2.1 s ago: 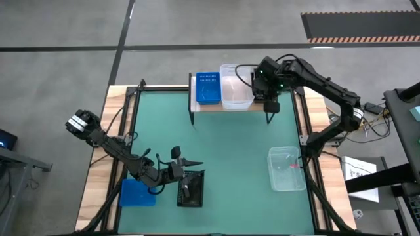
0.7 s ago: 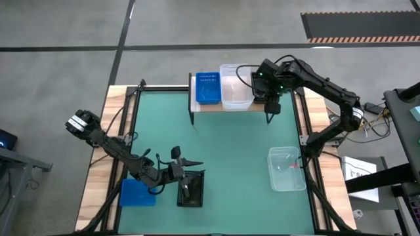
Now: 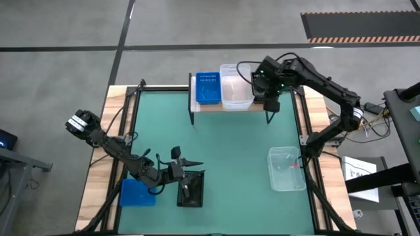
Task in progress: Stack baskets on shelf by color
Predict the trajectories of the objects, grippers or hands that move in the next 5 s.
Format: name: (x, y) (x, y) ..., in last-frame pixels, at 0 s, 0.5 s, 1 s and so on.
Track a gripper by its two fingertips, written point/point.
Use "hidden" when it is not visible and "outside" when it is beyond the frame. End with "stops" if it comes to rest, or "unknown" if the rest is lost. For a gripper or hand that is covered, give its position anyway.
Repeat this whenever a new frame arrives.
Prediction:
robot's left gripper: (203, 164)/(204, 170) (203, 164)/(204, 170) (203, 165)/(204, 171) (202, 168)/(203, 174) (202, 169)/(203, 175) (202, 169)/(203, 175) (201, 171)/(202, 177) stops
robot's right gripper: (265, 94)/(265, 94) (265, 92)/(265, 92) (267, 92)/(267, 92) (265, 95)/(265, 95) (267, 92)/(267, 92) (266, 96)/(266, 96) (268, 101)/(268, 101) (258, 148)/(258, 148) (287, 185)/(287, 185) (291, 196)/(290, 190) (287, 195)/(286, 192)

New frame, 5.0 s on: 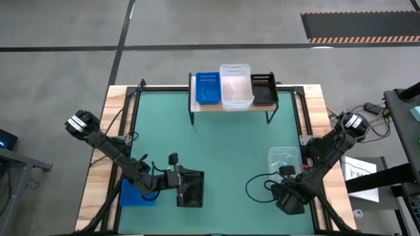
clear plastic container: (286, 168) (270, 132) (255, 96) (239, 60) (241, 67) (238, 70) (238, 71) (238, 73) (237, 78) (237, 83) (237, 83)
robot's left gripper: (200, 172)/(201, 178) (196, 163)/(198, 169) (181, 146)/(184, 152) stops
robot's right gripper: (287, 195)/(286, 192) (262, 197)/(262, 197) (240, 157)/(240, 157) (239, 92)/(239, 92) (239, 90)/(239, 90) (239, 92)/(239, 92) (240, 93)/(240, 93) (241, 95)/(241, 95) (240, 97)/(240, 97) (234, 96)/(234, 92) (226, 105)/(226, 105)

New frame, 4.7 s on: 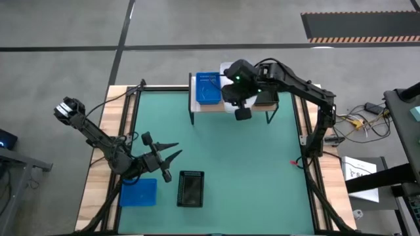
black perforated basket: (190, 189) (190, 189) (190, 189) (190, 189) (190, 189) (190, 189) (191, 189) (203, 183) stops
robot's left gripper: (179, 144)/(182, 149) (181, 146)/(183, 152) (185, 147)/(188, 153) (192, 151)/(194, 156) (197, 159)/(199, 165) (183, 189)/(183, 193) (171, 200)/(171, 200) (191, 174)/(191, 174) (205, 156)/(206, 157) (193, 161)/(193, 161) (191, 164)/(191, 164)
robot's right gripper: (226, 101)/(225, 99) (231, 115)/(231, 115) (238, 108)/(238, 108) (232, 109)/(232, 109) (233, 138)/(233, 138) (236, 143)/(236, 143) (234, 144)/(234, 144) (235, 155)/(234, 154) (222, 184)/(219, 177) (208, 197)/(207, 190) (202, 201)/(201, 195)

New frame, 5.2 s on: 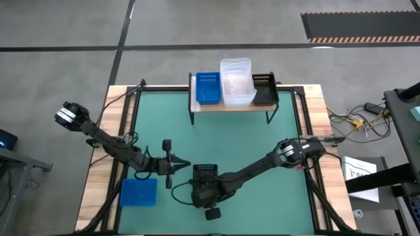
black perforated basket: (205, 182) (211, 165) (221, 144) (246, 115) (259, 98) (265, 85) (270, 78) (266, 83) (264, 85) stops
robot's right gripper: (202, 201)/(201, 197) (208, 194)/(208, 194) (224, 168)/(224, 168) (247, 134)/(247, 134) (258, 123)/(258, 123) (261, 112)/(261, 112) (266, 90)/(266, 90) (262, 95)/(262, 95) (262, 95)/(262, 93) (265, 91)/(266, 89) (265, 96)/(265, 96)

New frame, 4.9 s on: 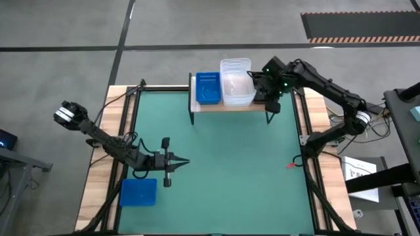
blue plastic bin: (138, 192) (138, 192) (138, 192) (138, 192) (138, 190) (150, 168) (171, 134) (192, 100) (199, 82) (207, 82) (208, 87)
robot's left gripper: (189, 161)/(189, 161) (194, 163)/(194, 163) (167, 181)/(167, 181) (160, 197)/(163, 198) (152, 190)/(157, 193) (158, 196)/(158, 196) (186, 177)/(186, 177) (198, 129)/(198, 129) (196, 94)/(196, 94) (203, 94)/(203, 94) (204, 94)/(204, 97)
robot's right gripper: (264, 97)/(264, 97) (267, 92)/(267, 91) (266, 105)/(266, 105) (262, 119)/(262, 118) (259, 132)/(259, 132) (262, 153)/(262, 153) (257, 169)/(257, 169) (251, 172)/(251, 172) stops

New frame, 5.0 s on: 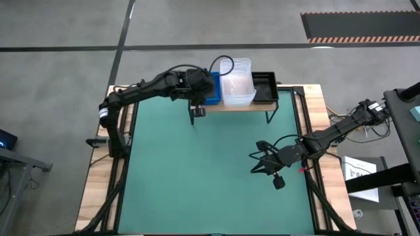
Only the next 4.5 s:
robot's left gripper: (204, 94)/(204, 97) (216, 140)/(215, 142) (192, 156)/(192, 156) (169, 145)/(169, 145) (165, 145)/(165, 145) (166, 144)/(166, 144) (167, 146)/(167, 146) stops
robot's right gripper: (251, 172)/(251, 172) (249, 174)/(249, 174) (250, 143)/(250, 143) (266, 140)/(266, 140) (270, 142)/(270, 142) (264, 137)/(264, 137) stops

